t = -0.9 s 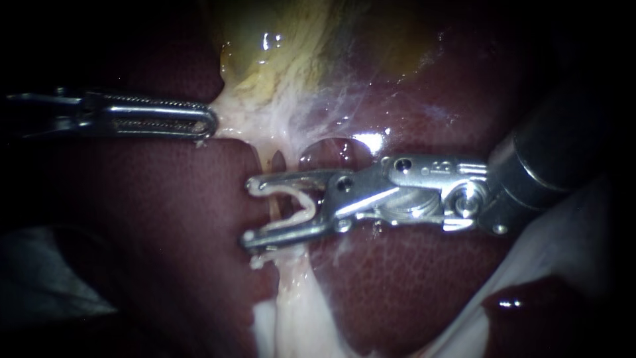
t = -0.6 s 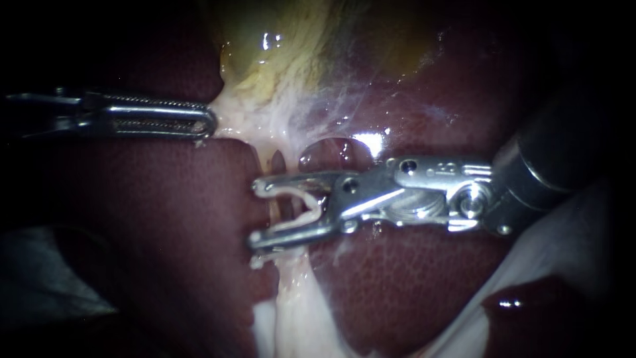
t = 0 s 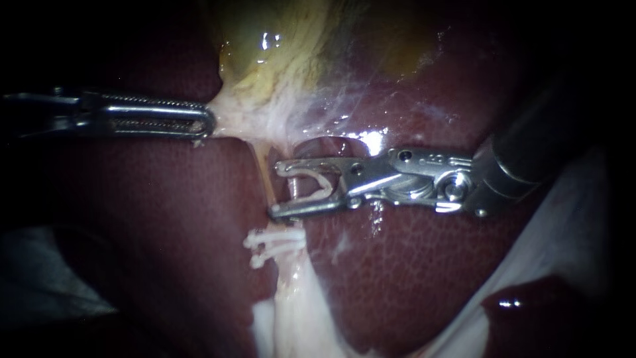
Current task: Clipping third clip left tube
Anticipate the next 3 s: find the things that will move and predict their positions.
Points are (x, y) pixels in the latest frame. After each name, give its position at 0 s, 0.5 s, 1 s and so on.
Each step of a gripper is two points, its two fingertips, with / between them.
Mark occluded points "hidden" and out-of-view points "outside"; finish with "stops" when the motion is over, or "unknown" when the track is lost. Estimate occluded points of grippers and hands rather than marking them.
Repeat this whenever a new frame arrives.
white surgical clip: (305, 188) (288, 200) (268, 206) (265, 203) (262, 200) (260, 197) (258, 196)
right gripper: (278, 168)/(271, 213) (254, 181)/(257, 228) (232, 188)/(237, 235) (227, 184)/(231, 231) (225, 186)/(227, 221) (222, 190)/(224, 210) (221, 193)/(222, 203)

